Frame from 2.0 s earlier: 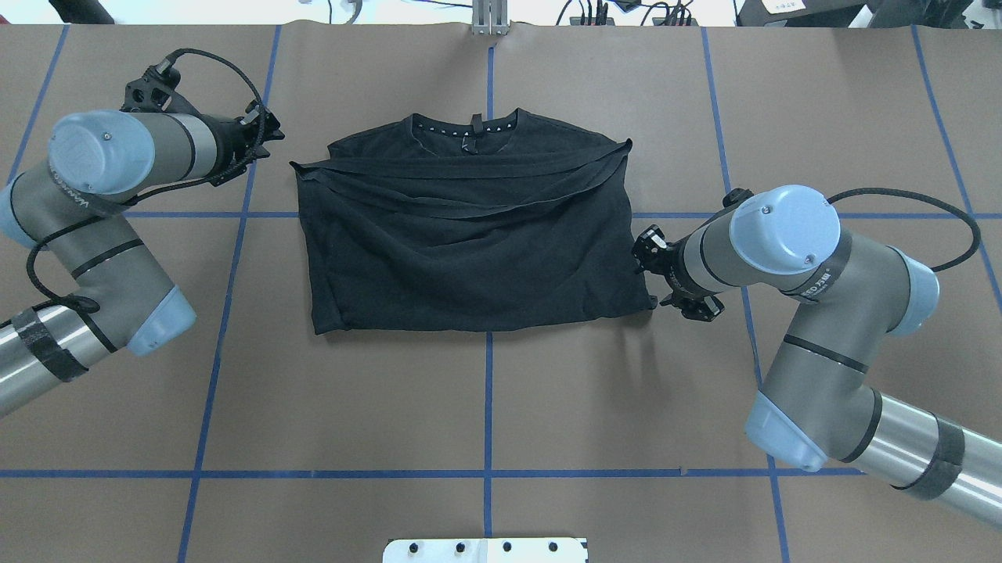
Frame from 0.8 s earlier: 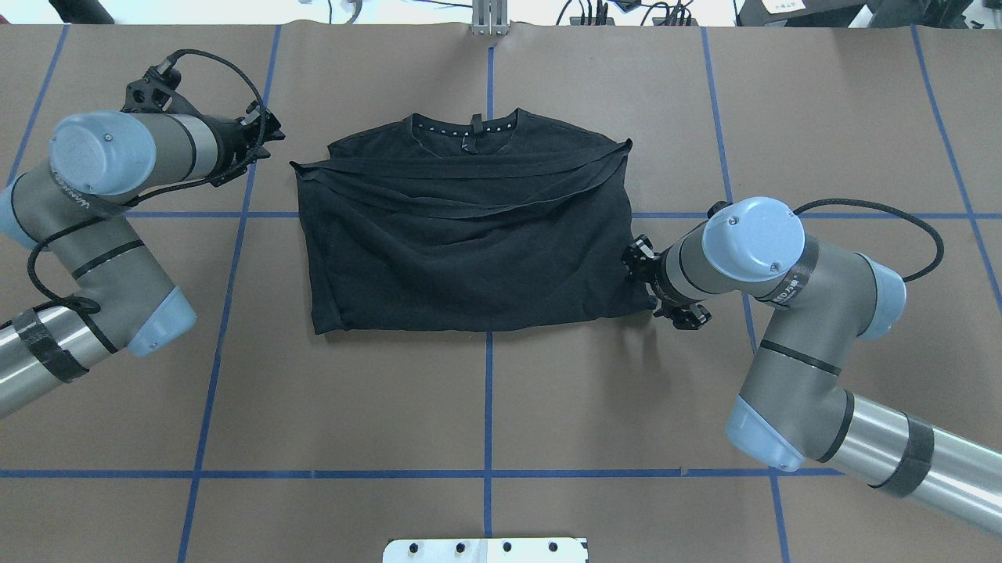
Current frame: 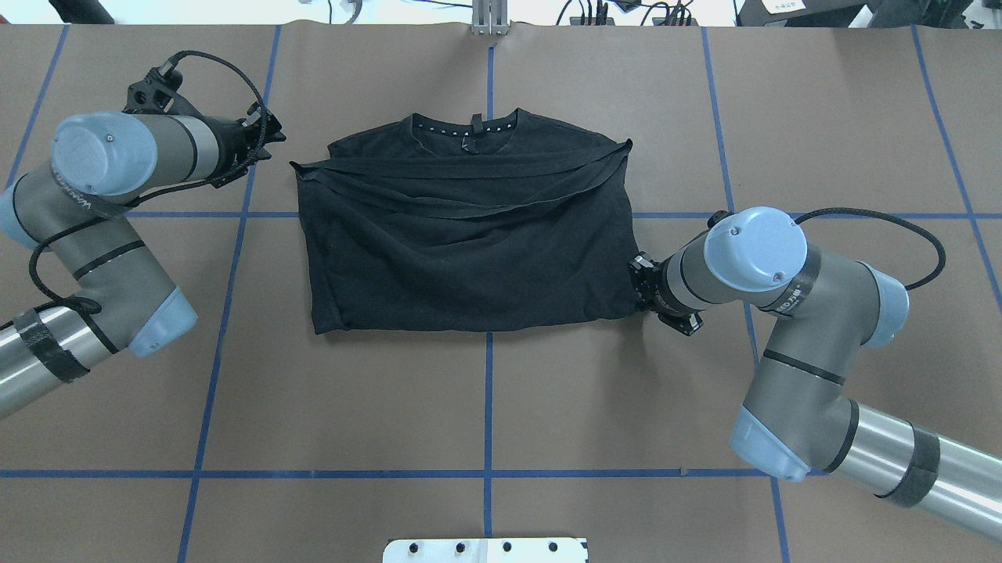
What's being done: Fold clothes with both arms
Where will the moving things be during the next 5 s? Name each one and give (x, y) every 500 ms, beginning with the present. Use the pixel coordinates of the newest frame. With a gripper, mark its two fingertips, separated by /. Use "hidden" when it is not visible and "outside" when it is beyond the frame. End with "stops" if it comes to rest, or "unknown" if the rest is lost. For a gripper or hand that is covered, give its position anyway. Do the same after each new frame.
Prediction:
black t-shirt: (470, 230) (484, 246) (520, 311) (529, 353) stops
robot's left gripper: (267, 153)/(281, 136) (270, 151)/(284, 134) (288, 155)/(301, 138) (308, 169)/(322, 150) (309, 221)/(326, 201) (319, 288)/(339, 263) (324, 319)/(344, 296) (314, 344)/(337, 319) (311, 361)/(336, 336) (318, 360)/(342, 336) (326, 353)/(347, 332)
robot's right gripper: (644, 305)/(645, 306) (655, 328)/(655, 329) (642, 464)/(643, 465) (628, 531)/(655, 552) (615, 427)/(673, 481) (608, 308)/(659, 359) (602, 279)/(652, 329) (603, 276)/(652, 325) (596, 276)/(646, 325) (595, 283)/(645, 331) (597, 286)/(647, 335)

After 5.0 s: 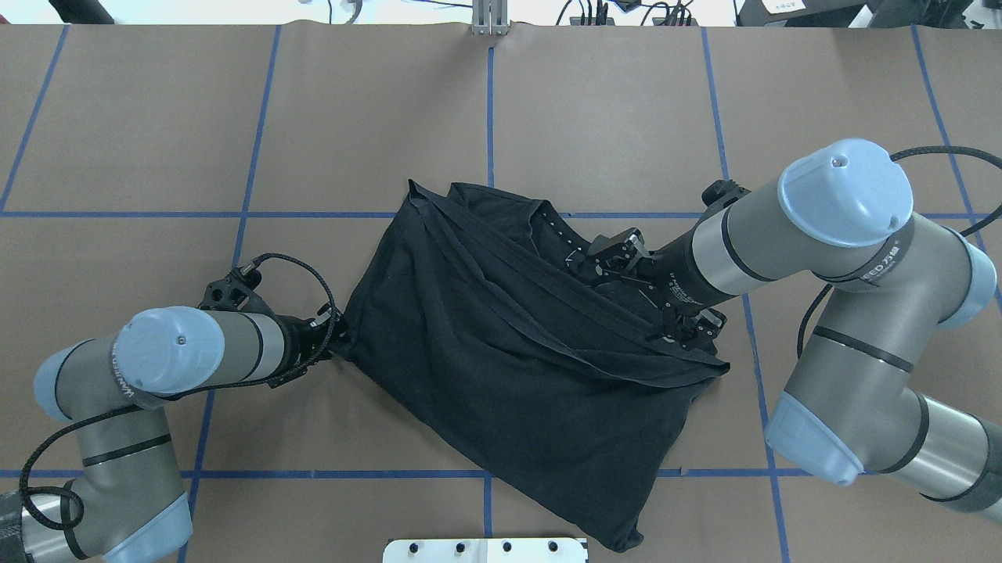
black t-shirt: (529, 353) (531, 352) (485, 316) (451, 271) (439, 241) stops
robot's left gripper: (325, 354)/(347, 332) (336, 333)/(338, 332) (314, 211)/(316, 210) (336, 128)/(337, 127) (356, 82)/(358, 81) (307, 104)/(339, 87) (230, 148)/(262, 131) (190, 168)/(223, 151) (180, 173)/(214, 155) stops
robot's right gripper: (597, 286)/(647, 335) (595, 290)/(646, 338) (594, 292)/(644, 340) (593, 279)/(643, 327) (587, 254)/(634, 302) (532, 259)/(580, 302) (489, 321)/(534, 331) (478, 343)/(508, 331) (466, 336)/(492, 319) (464, 349)/(489, 331) (480, 343)/(480, 343)

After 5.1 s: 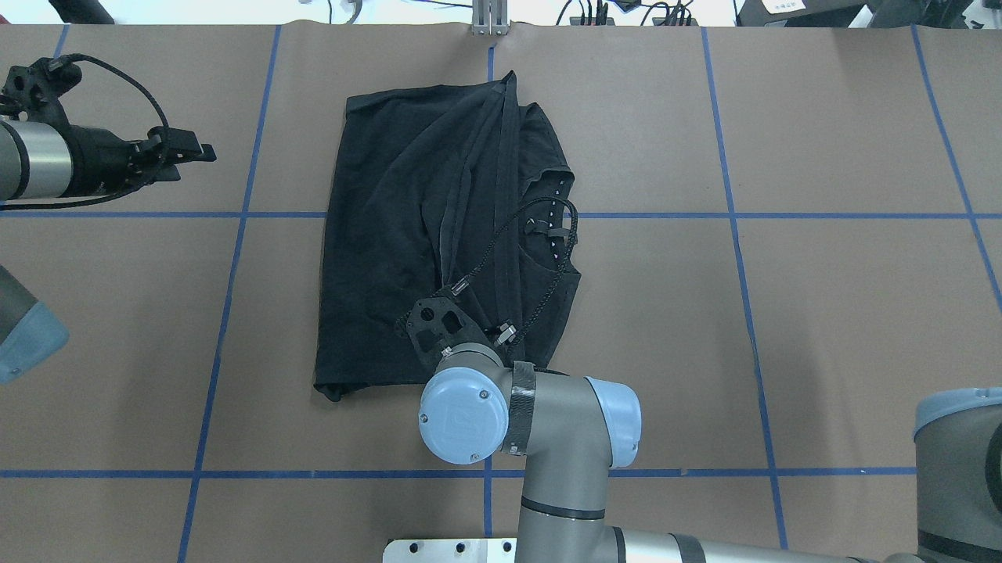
robot's right gripper: (480, 343)/(481, 343) (506, 334)/(506, 333) (560, 341)/(560, 340) (554, 341)/(568, 334) (521, 343)/(571, 345) (518, 346)/(552, 372) (526, 355)/(559, 383) (526, 347)/(557, 374) (524, 347)/(551, 371) (529, 357)/(530, 358) (529, 355)/(530, 356)

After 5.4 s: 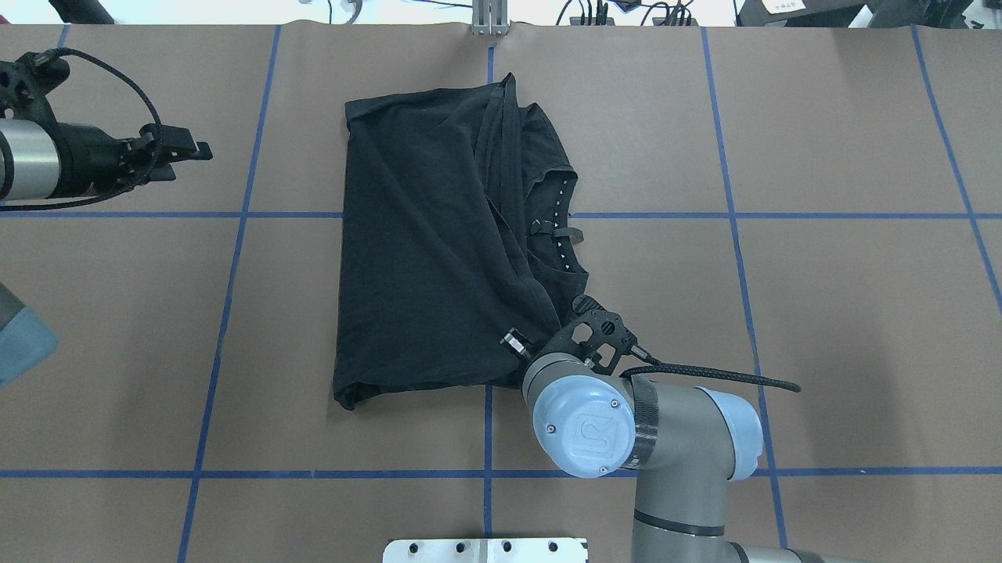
robot's right gripper: (534, 355)/(536, 356) (541, 342)/(544, 344) (528, 327)/(557, 352) (534, 330)/(561, 354) (539, 333)/(564, 354) (542, 335)/(561, 351) (551, 343)/(551, 344) (550, 343)/(551, 343) (554, 346)/(555, 346) (548, 338)/(558, 345) (542, 331)/(572, 353)

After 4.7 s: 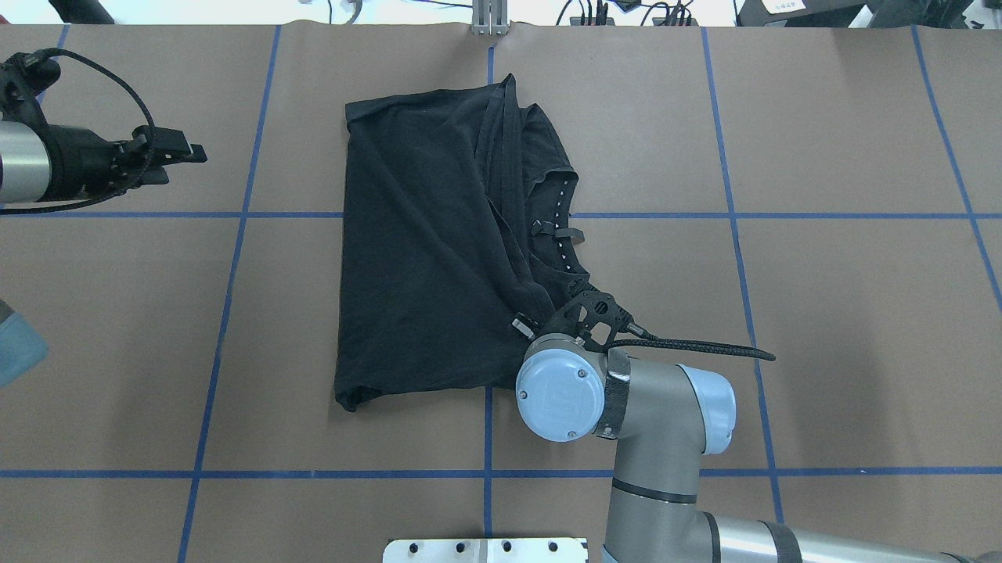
black t-shirt: (453, 249) (453, 249) (453, 249) (453, 249) (453, 249) (460, 255) (466, 262) (471, 270) stops
robot's left gripper: (168, 175)/(203, 155) (169, 175)/(203, 155) (169, 175)/(203, 155) (169, 175)/(203, 155) (169, 175)/(203, 155) (173, 176)/(206, 151) (266, 243)/(288, 208) (326, 358)/(346, 323) (342, 407)/(363, 374) (352, 426)/(372, 395) (359, 438)/(378, 409)
robot's right gripper: (546, 335)/(565, 348) (544, 332)/(572, 353) (548, 334)/(572, 351) (552, 337)/(569, 349) (557, 343)/(559, 344) (563, 342)/(565, 343) (579, 349)/(581, 350) (585, 358)/(586, 359) stops

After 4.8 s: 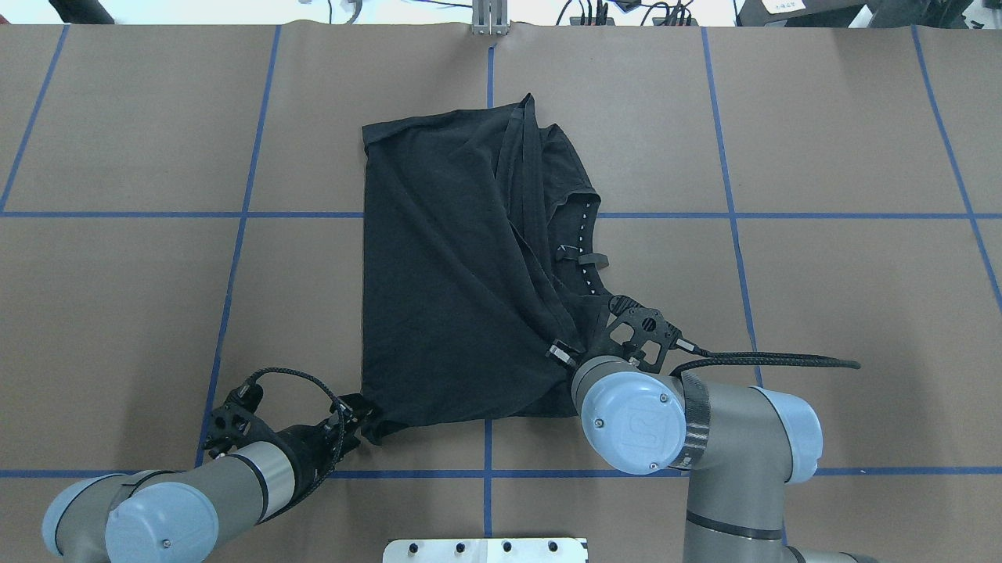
black t-shirt: (474, 274) (474, 274) (474, 274) (472, 303) (475, 348) (487, 363) (494, 370) (492, 358) (490, 345) (494, 315) (495, 307)
robot's left gripper: (356, 435)/(376, 404) (366, 434)/(378, 413) (378, 419)/(378, 418) (373, 443)/(373, 442) (367, 462)/(368, 461) (363, 466)/(363, 465) (350, 466)/(350, 465) (342, 464)/(343, 462) (345, 437)/(345, 436) (362, 369)/(362, 368) (373, 312)/(373, 311)
robot's right gripper: (584, 365)/(586, 366) (584, 365)/(585, 366) (584, 365)/(586, 366) (583, 377)/(585, 378) (585, 425)/(587, 426) (603, 451)/(605, 453) (618, 448)/(620, 449) (617, 442)/(618, 443) (600, 379)/(601, 381) (596, 320)/(597, 321) (590, 289)/(591, 291)

